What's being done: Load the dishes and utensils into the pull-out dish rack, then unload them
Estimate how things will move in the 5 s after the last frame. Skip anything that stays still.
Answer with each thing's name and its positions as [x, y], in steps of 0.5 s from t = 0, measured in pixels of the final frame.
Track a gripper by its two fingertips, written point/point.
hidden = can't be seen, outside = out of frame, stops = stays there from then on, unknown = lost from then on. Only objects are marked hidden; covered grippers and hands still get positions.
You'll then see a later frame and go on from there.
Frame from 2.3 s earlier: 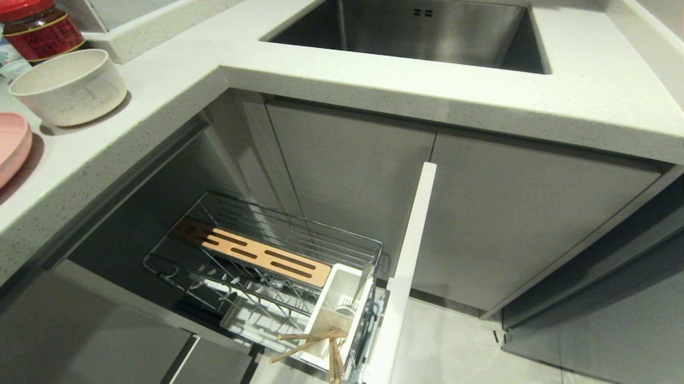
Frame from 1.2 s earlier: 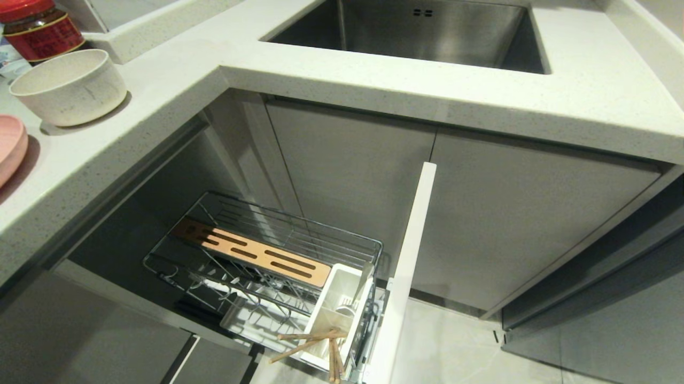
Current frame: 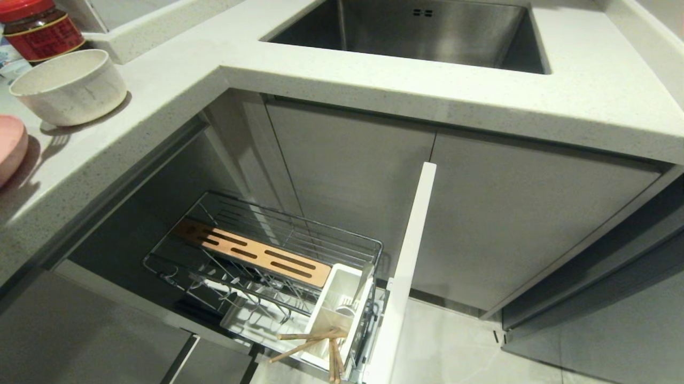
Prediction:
metal fork: hidden hidden [129, 137] [227, 234] [258, 287] [285, 305] [302, 309] [311, 307] [319, 305] [325, 303] [327, 302]
robot's left gripper: outside [26, 53]/[27, 49] [156, 163]/[158, 161] [226, 250]/[229, 250] [269, 296]/[272, 296] [291, 316]/[293, 316] [304, 321]/[306, 321] [317, 315]/[320, 315] [320, 311]/[323, 312] stops

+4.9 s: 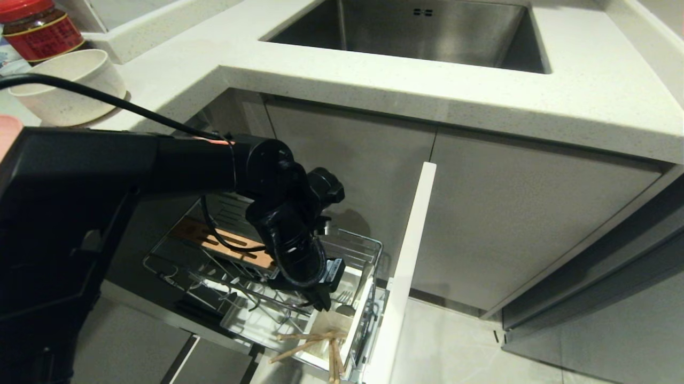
robot's left gripper: [323, 310]/[326, 311] [323, 309]/[326, 310] [311, 308]/[337, 311] [300, 299]/[343, 303] [285, 256]/[300, 256] [232, 186]/[233, 186] [81, 53]/[88, 51] [44, 33]/[101, 17] [69, 65]/[143, 56] [83, 77]/[160, 69] [104, 78]/[146, 74]

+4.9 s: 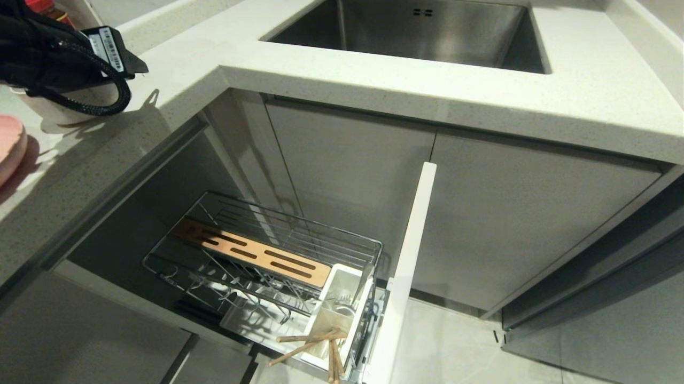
white speckled bowl: [71, 87] [49, 68] [28, 48] [66, 48] [161, 100] [239, 163] [269, 187] [283, 192] [292, 204] [299, 211] [301, 216]
robot's left gripper: [102, 78]/[149, 73] [116, 71]/[119, 70] [70, 24]/[73, 23] outside [188, 45]/[189, 42] [248, 117]/[250, 114] [276, 149]/[277, 146] [287, 162]/[288, 160] [293, 178]/[294, 176] [299, 188]/[299, 186] [303, 195]/[303, 194]

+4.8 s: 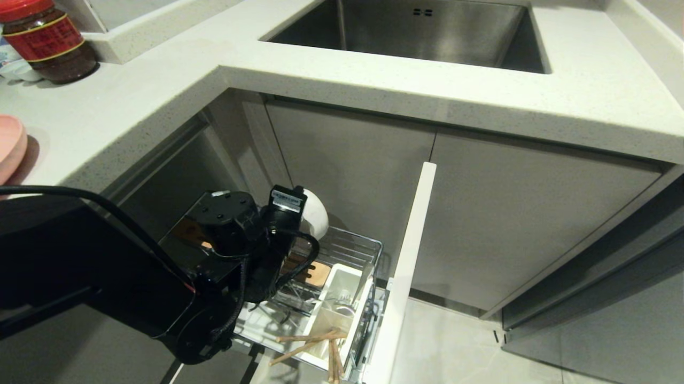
white speckled bowl: [301, 215] [301, 217] [301, 218] [299, 225] [296, 231] stops
robot's left gripper: [301, 192]/[301, 191] [302, 196]/[303, 194] [300, 195]/[300, 193] [301, 203]/[302, 201] [299, 208]/[301, 196] [286, 208]/[291, 175] [260, 230]/[275, 185] [251, 226]/[264, 196] [216, 126]/[217, 125] [25, 28]/[27, 27] outside

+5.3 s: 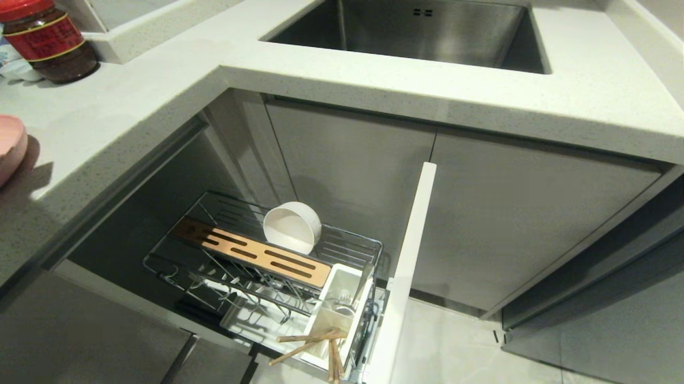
pink plate: [5, 149] [5, 149] [5, 149] [5, 150] [4, 151] [2, 150] hidden hidden [13, 69] [85, 87] [185, 160]
robot's left gripper: outside outside/[19, 120] outside/[48, 129] outside/[69, 134] outside/[53, 138] [17, 142]/[19, 142] outside outside outside outside [164, 61]/[164, 59]

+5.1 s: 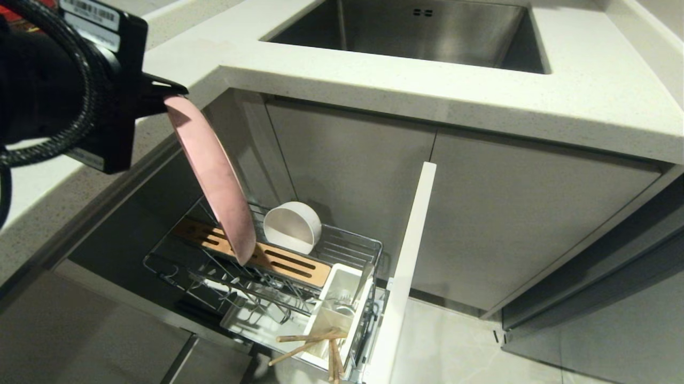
pink plate: [212, 179] [225, 206] [239, 233] [254, 259] [253, 271] [257, 253] [263, 250] [268, 263] [273, 273] [275, 280] [277, 283]
robot's left gripper: [181, 92]/[181, 91] [210, 147]/[210, 146] [207, 174]/[207, 173] [216, 203]/[216, 202] [231, 215]/[231, 214] [224, 194]/[225, 193] [223, 199]/[223, 198] [229, 217]/[229, 216] [234, 238]/[235, 236] [236, 244]/[236, 243] [234, 255]/[239, 237]

